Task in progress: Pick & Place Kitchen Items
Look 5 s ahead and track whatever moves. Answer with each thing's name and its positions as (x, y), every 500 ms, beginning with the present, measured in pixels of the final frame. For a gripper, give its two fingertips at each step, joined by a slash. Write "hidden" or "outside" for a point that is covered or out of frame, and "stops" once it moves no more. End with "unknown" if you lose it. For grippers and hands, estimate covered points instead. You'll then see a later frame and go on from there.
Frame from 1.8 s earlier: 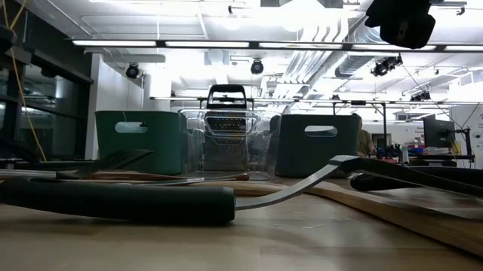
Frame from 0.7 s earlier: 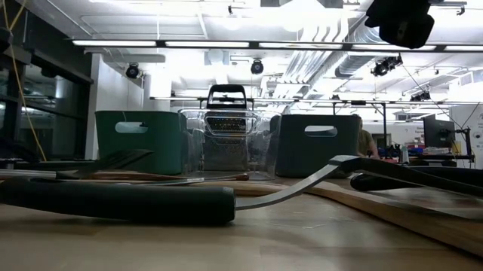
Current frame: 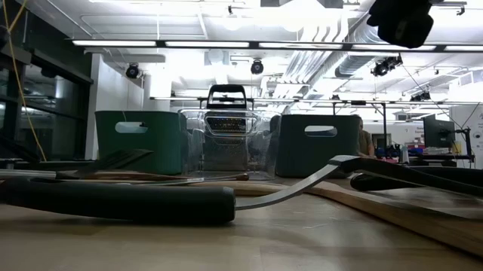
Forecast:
robot's right gripper: (372, 15)/(371, 21) (377, 13)/(375, 20) (380, 18)/(378, 25) (381, 21)/(380, 27) (381, 21)/(379, 28) (381, 21)/(379, 28) (377, 25)/(376, 31) (382, 34)/(381, 40) (393, 25)/(391, 32) (393, 24)/(390, 32) (396, 22)/(393, 30)

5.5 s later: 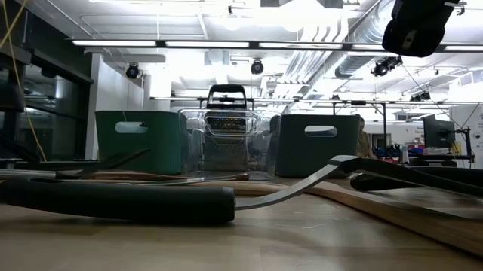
thin metal utensil: hidden hidden hidden hidden (189, 6) (194, 7) (197, 8) (197, 8) (197, 8) (217, 9) (237, 11)
robot's right gripper: (401, 20)/(398, 28) (401, 20)/(398, 28) (401, 20)/(398, 28) outside outside outside outside outside outside outside outside

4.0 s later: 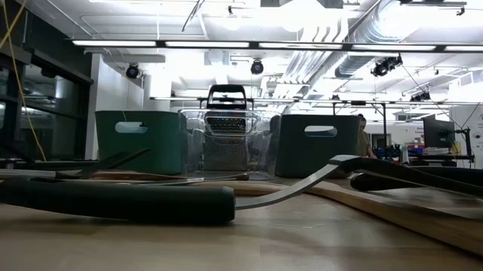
thin metal utensil: (197, 8) (217, 9) (237, 11) (257, 12) (299, 31) (304, 88) (309, 126) hidden hidden hidden hidden
robot's left gripper: outside outside outside outside outside (190, 4)/outside (166, 1)/(172, 0) (164, 0)/outside (160, 1)/outside (159, 31)/(164, 22) (122, 103)/(138, 85)
robot's right gripper: outside outside outside outside (289, 12)/(290, 14) (292, 65)/(294, 68) (297, 111)/(299, 113) (297, 113)/(305, 119) (304, 83)/(311, 91) (319, 40)/(324, 52) (334, 21)/(336, 35)

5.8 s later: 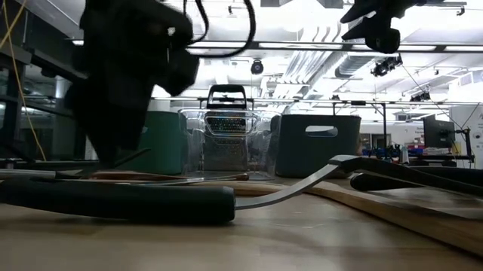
silver table knife: (121, 181) (121, 181) (121, 181) (121, 181) (121, 181) (119, 182) (115, 182) (115, 182) (114, 182) (109, 174) (104, 164)
robot's left gripper: (106, 162)/(124, 151) (90, 186)/(103, 186) (99, 193)/(109, 197) (99, 194)/(110, 198) (96, 195)/(105, 202) (86, 211)/(92, 223) (82, 215)/(85, 222) (82, 218)/(83, 220) (71, 219)/(72, 221) (90, 198)/(90, 199) (100, 172)/(101, 171)
robot's right gripper: (341, 23)/(342, 37) (345, 27)/(346, 41) (348, 31)/(349, 44) stops

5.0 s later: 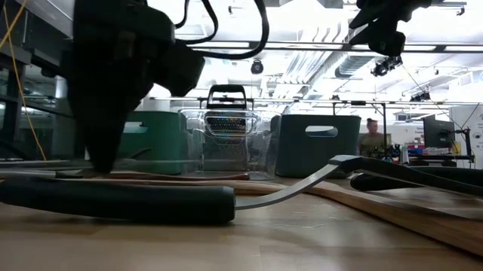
silver table knife: (104, 164) (177, 93) (249, 21) (275, 3) (283, 2) (281, 4) (283, 6) (285, 8) (292, 29) (300, 52) (309, 75)
robot's left gripper: (100, 172)/(101, 171) (164, 99)/(166, 96) (264, 16)/(266, 11) outside outside outside outside outside outside outside outside
robot's right gripper: (350, 29)/(350, 43) (351, 27)/(351, 41) outside/(357, 7) outside/(329, 6) outside/(288, 11) outside/(268, 17) (267, 3)/(267, 5) (268, 4)/(268, 5) (274, 27)/(274, 27) (284, 59)/(284, 59) (295, 81)/(295, 81)

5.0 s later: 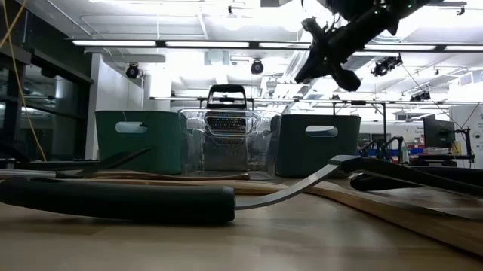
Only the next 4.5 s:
silver table knife: (309, 75) (302, 99) (312, 129) hidden hidden hidden hidden hidden hidden hidden
robot's left gripper: outside outside (167, 15)/(171, 12) (168, 15)/(171, 11) (168, 15)/(171, 11) (168, 15)/(171, 11) (164, 10)/(168, 5) (162, 8)/(166, 4) (157, 8)/(161, 3) (149, 8)/(152, 3)
robot's right gripper: (295, 81)/(295, 81) (292, 103)/(292, 103) (313, 137)/(313, 137) (319, 145)/(319, 145) (317, 142)/(318, 142) (315, 138)/(316, 138) (313, 137)/(318, 139) (309, 122)/(320, 127) (326, 91)/(337, 95) (357, 83)/(367, 85)

